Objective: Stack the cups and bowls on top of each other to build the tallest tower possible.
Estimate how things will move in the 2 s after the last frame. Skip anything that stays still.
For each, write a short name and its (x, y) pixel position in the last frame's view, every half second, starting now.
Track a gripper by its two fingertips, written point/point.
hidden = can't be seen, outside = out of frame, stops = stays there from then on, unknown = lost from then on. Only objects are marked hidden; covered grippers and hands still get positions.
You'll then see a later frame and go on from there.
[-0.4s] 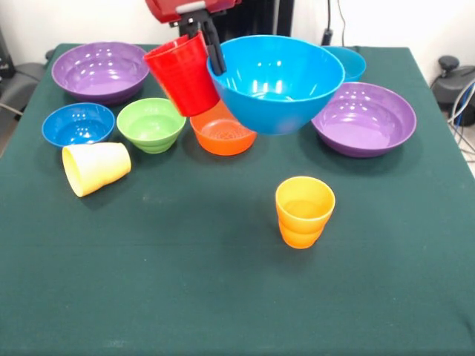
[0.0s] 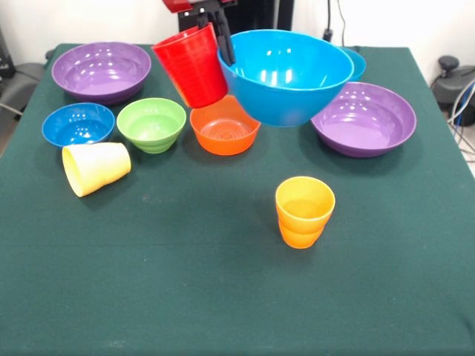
red cup: (193, 65) (202, 64) (206, 66) (210, 67) (217, 67)
large light blue bowl: (286, 76) (295, 75) (298, 78) (301, 79) (307, 79)
gripper: (225, 64)/(225, 64) (235, 62)/(234, 62) (239, 65)/(239, 65) (239, 68)/(239, 68) (252, 63)/(252, 63)

